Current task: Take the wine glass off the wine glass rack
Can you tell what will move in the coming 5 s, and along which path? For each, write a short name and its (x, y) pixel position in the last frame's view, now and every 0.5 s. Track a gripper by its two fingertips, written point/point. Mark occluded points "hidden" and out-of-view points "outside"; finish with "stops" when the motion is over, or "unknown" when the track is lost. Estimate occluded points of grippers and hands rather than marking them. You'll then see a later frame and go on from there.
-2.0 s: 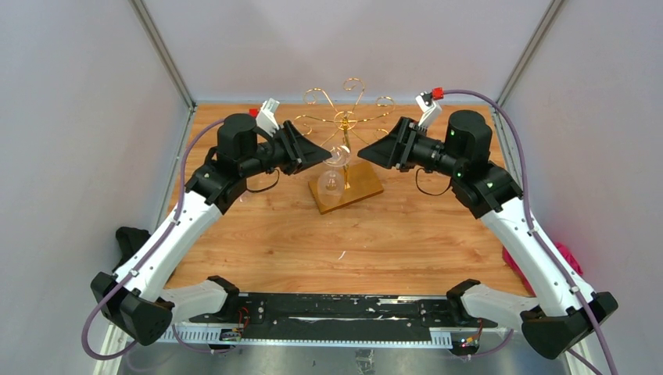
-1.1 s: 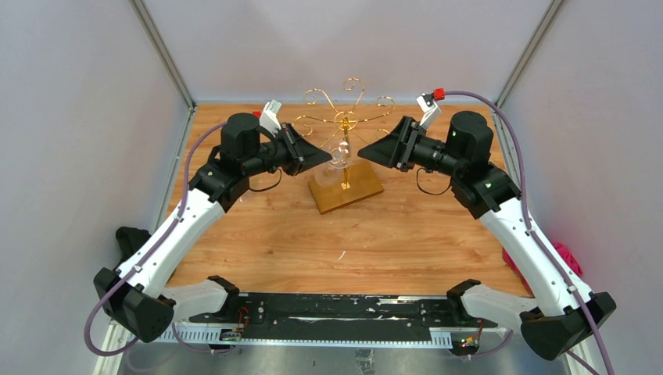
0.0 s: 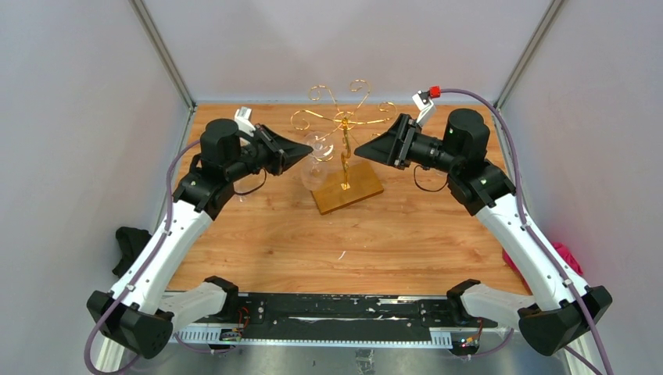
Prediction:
clear wine glass: (317, 165) (318, 156) (335, 162) (326, 171) (311, 178) (326, 146) (390, 114) (378, 94) (387, 107) stops
robot's left gripper: (310, 149)/(311, 148) (314, 139)/(314, 138) (334, 145)/(335, 144) (323, 160)/(323, 159) (299, 178)/(300, 178) (315, 147)/(316, 147) (377, 118)/(377, 119) (332, 110)/(331, 112) (344, 121)/(343, 122) (337, 126)/(335, 127) (339, 120)/(337, 121)
robot's right gripper: (356, 150)/(363, 152) (359, 149)/(366, 152) (364, 149)/(371, 152) (364, 150)/(371, 153) (365, 156)/(372, 159) (387, 145)/(395, 146) (418, 110)/(422, 108) (450, 73)/(442, 74) (447, 79)/(436, 70) (439, 85)/(427, 76) (421, 100)/(406, 90)

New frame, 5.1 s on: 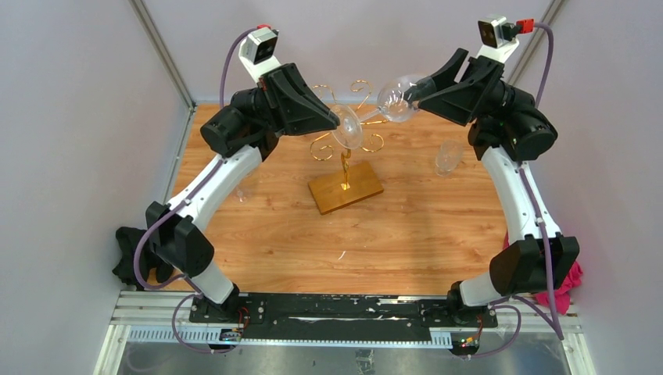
clear wine glass: (384, 107) (385, 104) (388, 106) (393, 117) (418, 104) (456, 129) (456, 174) (441, 188) (428, 184) stops
robot's left gripper: (338, 118)/(336, 120) (333, 97)/(331, 98) (336, 94)/(327, 100) (335, 86)/(311, 104) (297, 56)/(306, 49) (216, 125)/(247, 113) (216, 144)/(248, 134) stops
robot's right gripper: (419, 101)/(405, 91) (417, 105)/(410, 100) (415, 109)/(411, 106) (417, 127)/(414, 122) (432, 111)/(435, 107) (462, 125)/(469, 125) (457, 177)/(464, 177) (433, 184)/(439, 184) (420, 175)/(425, 175) (420, 169)/(425, 169) (421, 170)/(425, 170)

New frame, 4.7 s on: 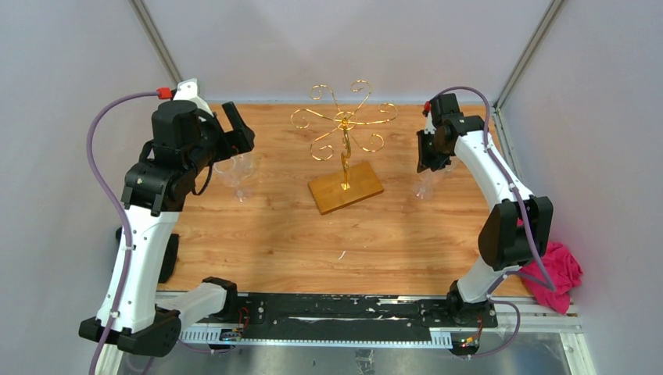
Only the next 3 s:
robot's right gripper: (420, 170)/(425, 170) (421, 173)/(426, 173) (421, 174)/(426, 174) (416, 171)/(432, 172) (423, 158)/(444, 159) (455, 148)/(482, 153) (462, 147)/(490, 152)

